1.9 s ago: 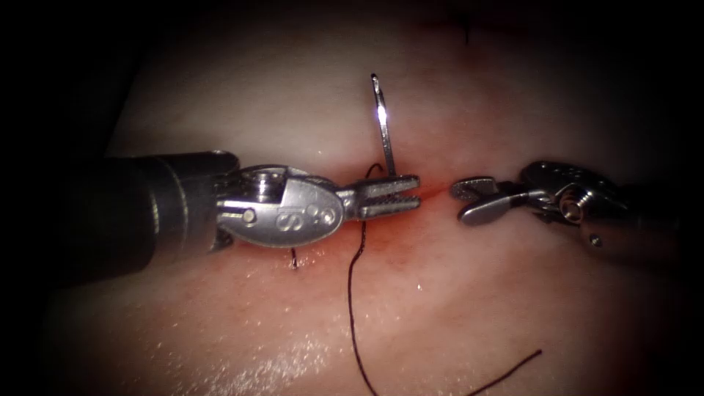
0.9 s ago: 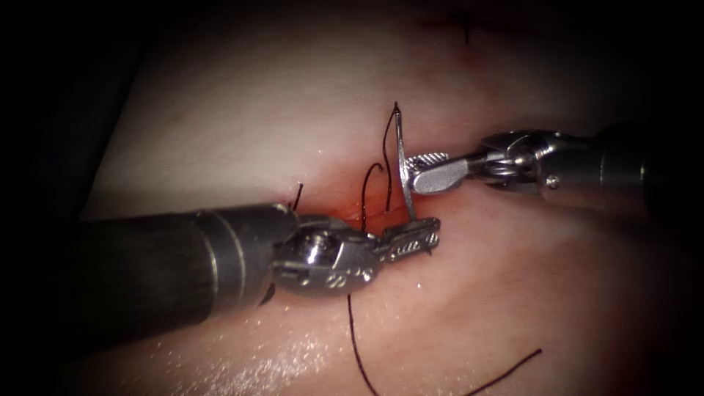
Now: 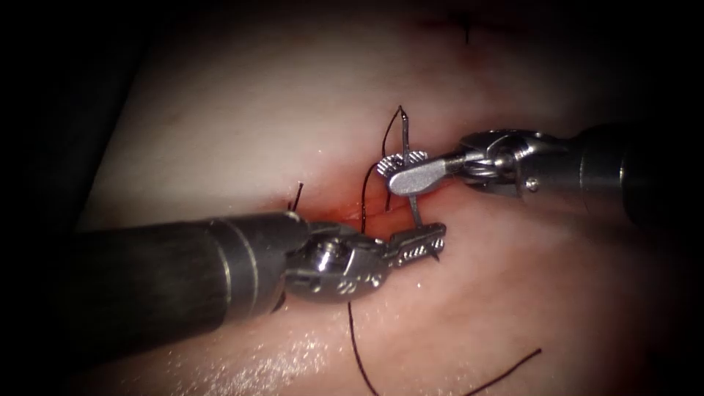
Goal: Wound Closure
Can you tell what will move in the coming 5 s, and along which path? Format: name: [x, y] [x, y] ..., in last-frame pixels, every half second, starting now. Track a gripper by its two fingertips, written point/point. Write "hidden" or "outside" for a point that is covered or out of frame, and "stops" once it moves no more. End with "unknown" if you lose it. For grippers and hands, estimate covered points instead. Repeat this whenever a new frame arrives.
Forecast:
curved suture needle: [415, 186] [419, 192] [430, 172] [428, 182] [426, 192] [409, 192] [395, 187] [386, 175] [380, 168] [382, 183] [384, 188]
black suture thread: [370, 266] [370, 267] [370, 262] [369, 262] [368, 262] [374, 264] [377, 265] [377, 265] [376, 266] [378, 269] [385, 270]
left gripper: [444, 228]/[444, 244] [445, 213]/[438, 256] [393, 192]/[419, 282] [378, 204]/[396, 255] [364, 215]/[373, 228] [355, 212]/[361, 225] [350, 211]/[354, 223] [350, 210]/[354, 223] [351, 209]/[354, 222] [350, 207]/[353, 221] [355, 190]/[362, 221]
right gripper: [378, 167]/[389, 186] [386, 169]/[387, 178] [399, 133]/[400, 146] [396, 139]/[398, 154] [393, 144]/[396, 162] [377, 144]/[382, 162] [366, 138]/[371, 155] [364, 122]/[367, 140] [362, 115]/[363, 134] [362, 146]/[363, 165] [364, 157]/[365, 176]

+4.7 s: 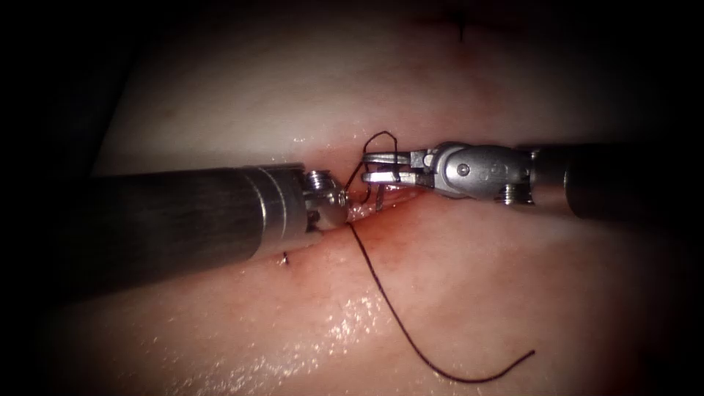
curved suture needle: [383, 189] [384, 187] [386, 185] [388, 183] [385, 179] [381, 172] [378, 168] [375, 165] [364, 169] [353, 174] [363, 178]
black suture thread: [378, 271] [389, 269] [399, 268] [406, 268] [403, 265] [392, 267] [389, 268] [387, 270] [384, 279] [381, 289] [380, 291]
left gripper: [350, 207]/[353, 221] [359, 178]/[367, 222] [368, 150]/[382, 222] [393, 218]/[404, 262] [398, 239]/[404, 261] [399, 266]/[404, 284] [396, 272]/[398, 289] [393, 278]/[393, 295] [388, 286]/[388, 299] [383, 294]/[383, 304] [383, 299]/[382, 309]
right gripper: [362, 158]/[363, 177] [365, 156]/[366, 176] [368, 154]/[370, 175] [370, 150]/[372, 171] [361, 148]/[365, 168] [354, 136]/[360, 152] [350, 142]/[356, 156] [347, 148]/[352, 161] [335, 160]/[340, 171] [323, 171]/[329, 180] [334, 174]/[339, 183]

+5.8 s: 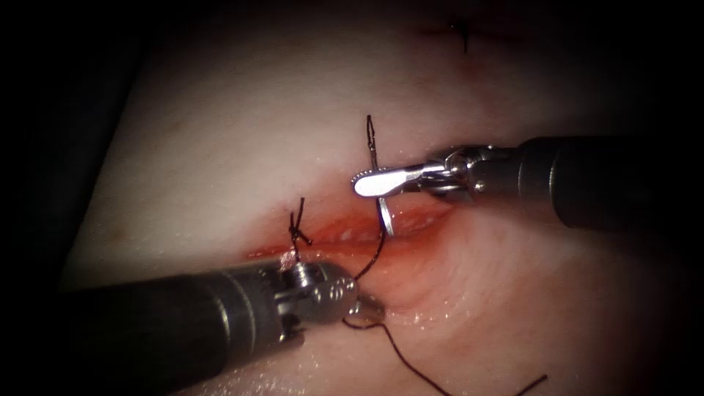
curved suture needle: [380, 185] [386, 196] [401, 194] [399, 201] [390, 193] [380, 182] [369, 171] [367, 169] [373, 168] [381, 167] [382, 177]
left gripper: [383, 307]/[382, 317] [387, 309]/[386, 319] [378, 308]/[377, 318] [379, 312]/[378, 322] [373, 306]/[372, 316] [366, 297]/[365, 308] [358, 289]/[357, 300] [355, 288]/[354, 299] [355, 289]/[354, 300] [355, 289]/[354, 300] [362, 292]/[360, 303]
right gripper: [352, 179]/[355, 188] [356, 191]/[359, 199] [376, 185]/[378, 192] [373, 209]/[375, 215] [373, 203]/[377, 217] [374, 190]/[381, 213] [375, 176]/[384, 209] [371, 152]/[378, 182] [364, 150]/[368, 170] [357, 155]/[359, 164] [361, 176]/[363, 184]

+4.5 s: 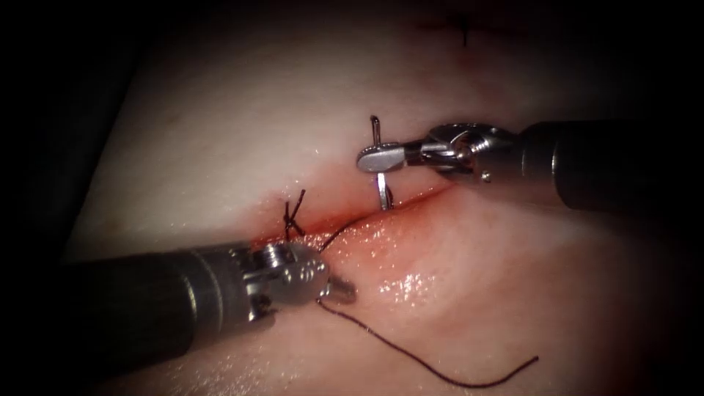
curved suture needle: [381, 167] [382, 177] [386, 188] [382, 210] [383, 221] [380, 212] [368, 196] [362, 190] [362, 190] [373, 191] [387, 196]
left gripper: [355, 289]/[354, 300] [362, 292]/[360, 303] [367, 299]/[366, 310] [368, 307]/[366, 317] [367, 308]/[365, 319] [361, 302]/[359, 313] [353, 293]/[352, 305] [348, 291]/[346, 302] [347, 291]/[344, 303] [348, 292]/[346, 303] [351, 294]/[350, 306]
right gripper: [357, 155]/[359, 164] [361, 176]/[363, 184] [365, 192]/[368, 200] [363, 218]/[366, 225] [365, 229]/[368, 237] [365, 206]/[370, 219] [362, 170]/[370, 191] [352, 150]/[356, 176] [338, 153]/[339, 171] [343, 165]/[345, 173] [361, 178]/[364, 185]

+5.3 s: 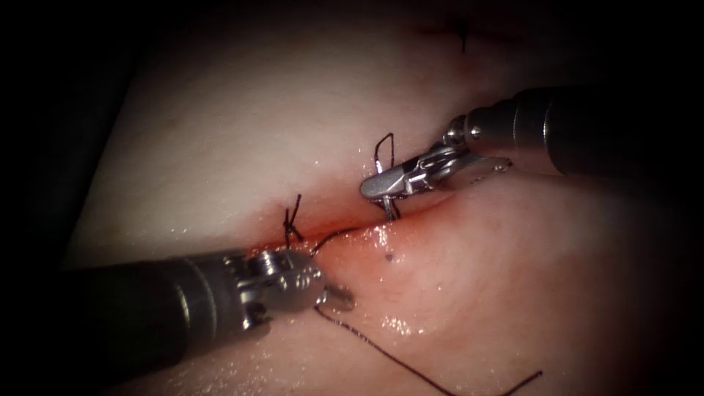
curved suture needle: [386, 204] [392, 221] [395, 226] [394, 214] [391, 209] [388, 205] [395, 214] [401, 222] [401, 247] [364, 206] [348, 206]
black suture thread: [372, 289] [372, 293] [373, 290] [378, 279] [383, 272] [385, 268] [385, 273] [378, 293] [382, 297] [372, 278] [368, 282]
left gripper: [353, 297]/[352, 308] [354, 296]/[353, 308] [356, 287]/[356, 299] [394, 246]/[400, 286] [413, 216]/[424, 264] [418, 221]/[425, 246] [421, 228]/[427, 244] [422, 221]/[423, 230] [422, 251]/[423, 267] [389, 249]/[391, 275] [352, 238]/[354, 280]
right gripper: [360, 185]/[363, 192] [361, 207]/[364, 214] [366, 206]/[370, 213] [432, 174]/[444, 181] [477, 174]/[496, 186] [482, 190]/[509, 215] [459, 232]/[481, 283] [422, 246]/[434, 302] [413, 239]/[420, 294] [415, 233]/[418, 289] [416, 233]/[419, 291]

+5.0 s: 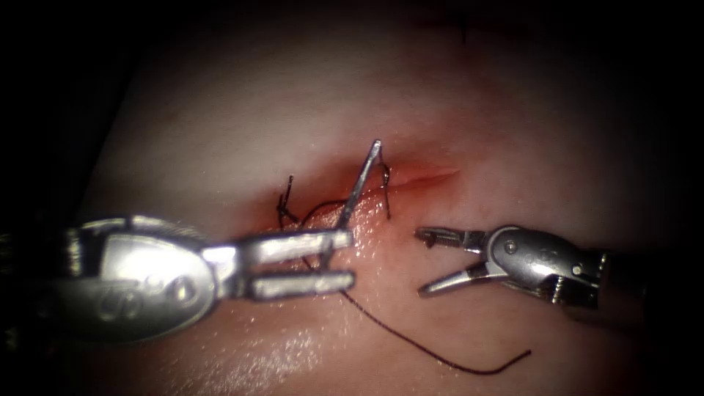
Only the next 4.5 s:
curved suture needle: [348, 206] [342, 202] [335, 195] [327, 187] [320, 179] [352, 221] [290, 218] [205, 204] [119, 190] [66, 162]
black suture thread: [368, 282] [366, 277] [377, 264] [388, 251] [398, 238] [428, 221] [405, 191] [370, 158] [335, 124] [340, 114]
left gripper: [352, 238]/[354, 280] [352, 232]/[360, 272] [347, 239]/[355, 277] [342, 246]/[350, 282] [338, 253]/[345, 287] [372, 300]/[377, 331] [310, 293]/[317, 322] [225, 273]/[234, 300] [139, 253]/[151, 278] [90, 221]/[104, 242]
right gripper: [416, 233]/[419, 291] [388, 213]/[392, 273] [380, 215]/[383, 258] [372, 216]/[374, 243] [364, 218]/[365, 228] [416, 262]/[417, 271] [433, 264]/[437, 289] [441, 257]/[449, 300] [448, 249]/[461, 311] [420, 219]/[429, 283]

